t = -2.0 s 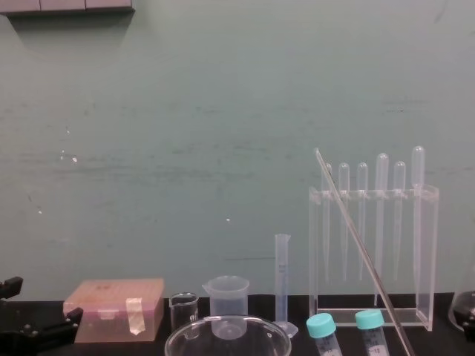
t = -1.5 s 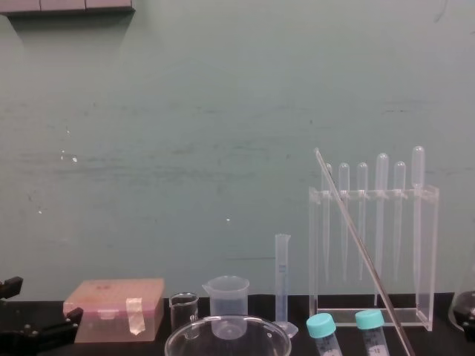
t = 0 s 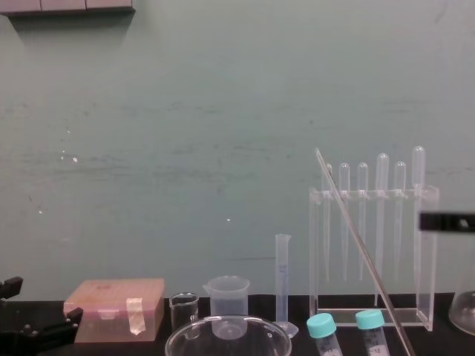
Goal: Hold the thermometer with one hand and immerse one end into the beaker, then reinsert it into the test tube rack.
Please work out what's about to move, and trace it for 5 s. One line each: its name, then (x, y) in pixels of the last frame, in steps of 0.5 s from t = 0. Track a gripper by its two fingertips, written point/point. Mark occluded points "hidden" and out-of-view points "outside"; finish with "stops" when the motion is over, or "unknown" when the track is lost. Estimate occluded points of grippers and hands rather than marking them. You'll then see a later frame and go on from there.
glass thermometer with red bulb: (376, 279) (376, 279) (376, 279) (376, 279) (376, 279) (376, 279) (379, 279) (381, 254) (402, 231) (406, 182) (367, 76)
right gripper: (420, 221)/(444, 221) (382, 220)/(411, 216) (345, 219)/(378, 211) (307, 217)/(344, 205) (313, 216)/(341, 207) (319, 214)/(337, 208) (329, 212)/(332, 210) (337, 173)/(341, 173) (372, 148)/(376, 147) (382, 87)/(387, 88) outside

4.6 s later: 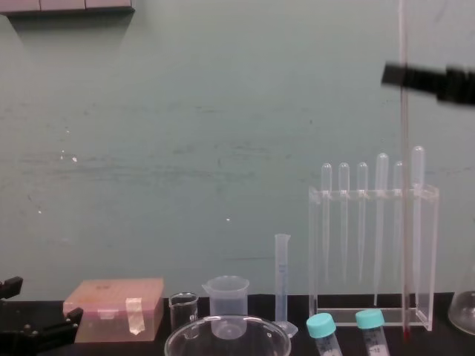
glass thermometer with red bulb: (405, 171) (357, 52) (232, 78) (207, 152) (199, 192) (203, 208) (206, 225) (207, 232) stops
right gripper: (383, 73)/(387, 74) outside outside (163, 67)/(167, 69) (165, 84)/(169, 85) (168, 111)/(173, 111) (172, 138)/(177, 138) (174, 149)/(178, 149) (174, 149)/(178, 149) stops

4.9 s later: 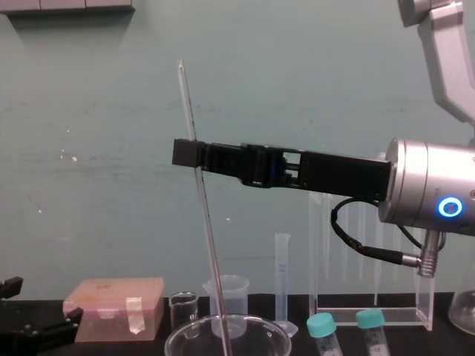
glass thermometer with red bulb: (207, 234) (206, 237) (206, 238) (205, 239) (206, 239) (207, 239) (208, 238) (209, 214) (232, 93) (306, 67) (405, 141)
right gripper: (174, 152)/(178, 152) (173, 155)/(177, 155) (172, 157)/(177, 157) (172, 159)/(176, 158) (172, 159)/(177, 158) (174, 158)/(178, 158) (175, 157)/(179, 157) (177, 128)/(181, 128) outside outside (397, 49)/(402, 50)

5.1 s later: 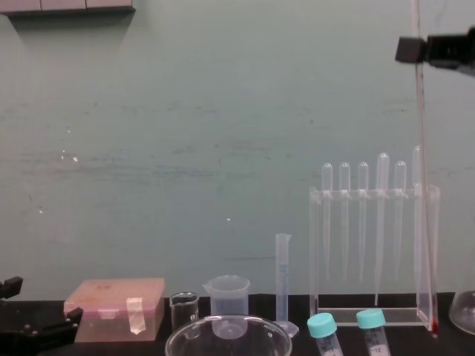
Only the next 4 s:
glass thermometer with red bulb: (425, 156) (418, 193) (411, 224) (406, 247) (405, 254) (405, 254) (375, 280) stops
right gripper: (397, 49)/(402, 50) (388, 95)/(392, 96) (381, 137)/(386, 137) (376, 169)/(381, 168) (373, 178)/(378, 177) (367, 177)/(384, 174) (358, 179)/(385, 171) (415, 242)/(435, 237) (462, 292)/(474, 289)

